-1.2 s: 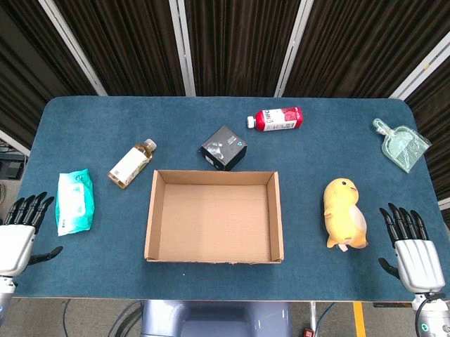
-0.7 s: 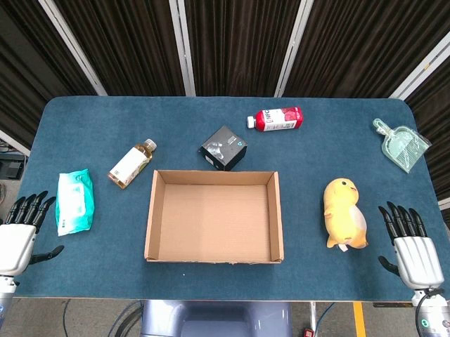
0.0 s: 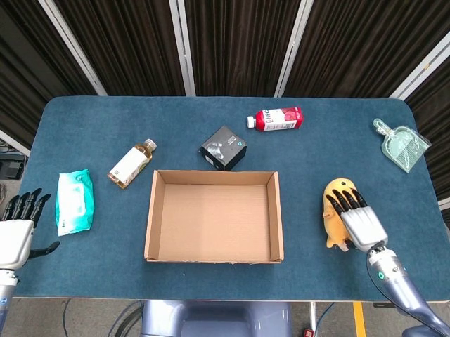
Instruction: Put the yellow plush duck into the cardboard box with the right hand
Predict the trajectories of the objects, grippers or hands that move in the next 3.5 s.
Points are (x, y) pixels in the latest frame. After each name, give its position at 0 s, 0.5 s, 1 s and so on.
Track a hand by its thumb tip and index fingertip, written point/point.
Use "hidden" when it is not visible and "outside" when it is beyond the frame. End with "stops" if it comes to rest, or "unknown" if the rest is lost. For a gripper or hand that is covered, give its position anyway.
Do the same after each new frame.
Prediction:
yellow plush duck: (344, 215) (337, 214) (342, 217) (337, 202) (303, 198) (274, 207) (248, 218) (251, 220)
right robot hand: (345, 241)/(327, 196) (333, 238)/(319, 205) (339, 240)/(326, 212) (333, 231)/(319, 202) (297, 231)/(282, 201) (270, 237)/(252, 201) (247, 244)/(225, 199) (342, 230)/(329, 176)

